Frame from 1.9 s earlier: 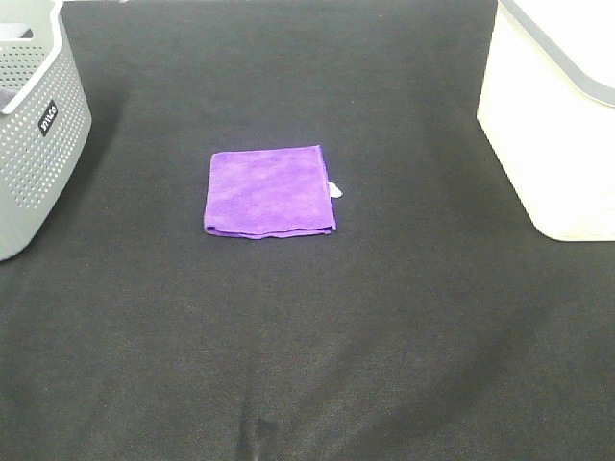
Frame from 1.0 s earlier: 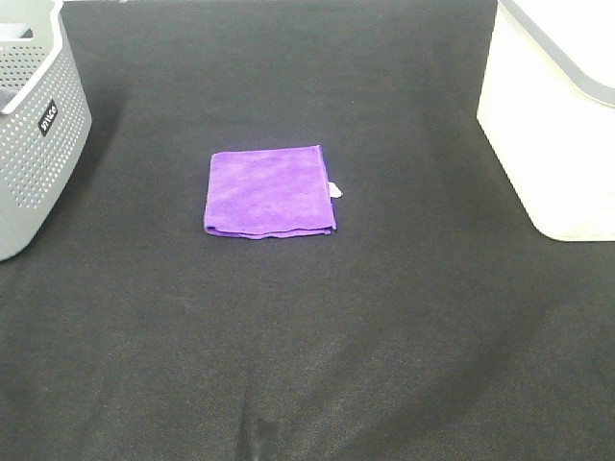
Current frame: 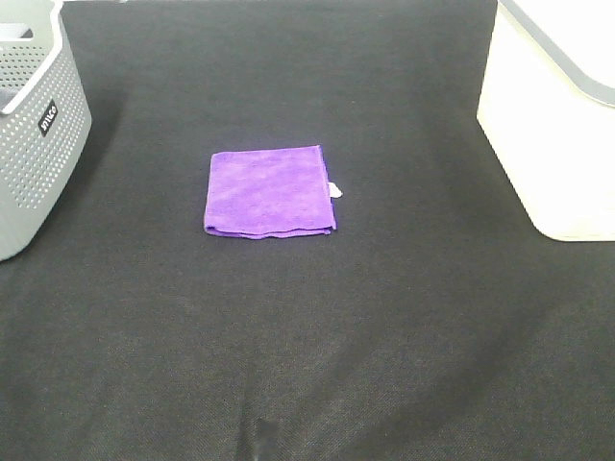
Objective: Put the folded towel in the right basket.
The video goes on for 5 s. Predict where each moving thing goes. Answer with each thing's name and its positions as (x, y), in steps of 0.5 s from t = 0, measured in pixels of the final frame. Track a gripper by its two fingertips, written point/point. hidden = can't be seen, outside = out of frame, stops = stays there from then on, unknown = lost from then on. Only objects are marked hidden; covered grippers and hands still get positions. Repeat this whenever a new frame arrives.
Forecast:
black robot gripper: outside outside outside outside outside (345, 12)/(417, 55) (335, 69)/(401, 107) (314, 135)/(374, 163) (291, 152)/(351, 172) (268, 170)/(329, 181) (254, 193)/(283, 193)

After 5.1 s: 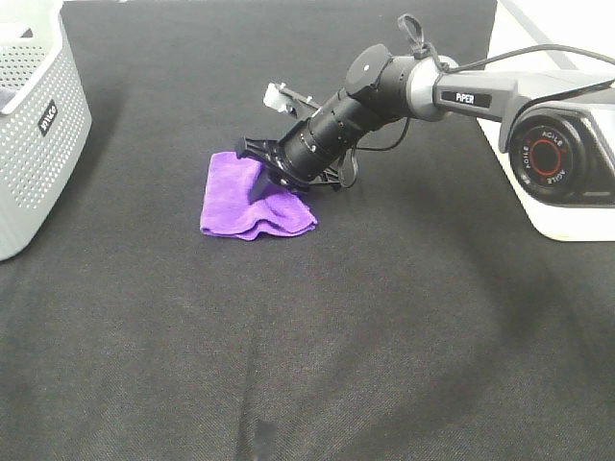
purple folded towel: (256, 197) (281, 169) (421, 2) hidden hidden hidden hidden hidden hidden hidden hidden
black robot gripper: (252, 200)/(268, 196) (260, 166)/(273, 164) outside outside outside outside outside outside outside outside outside

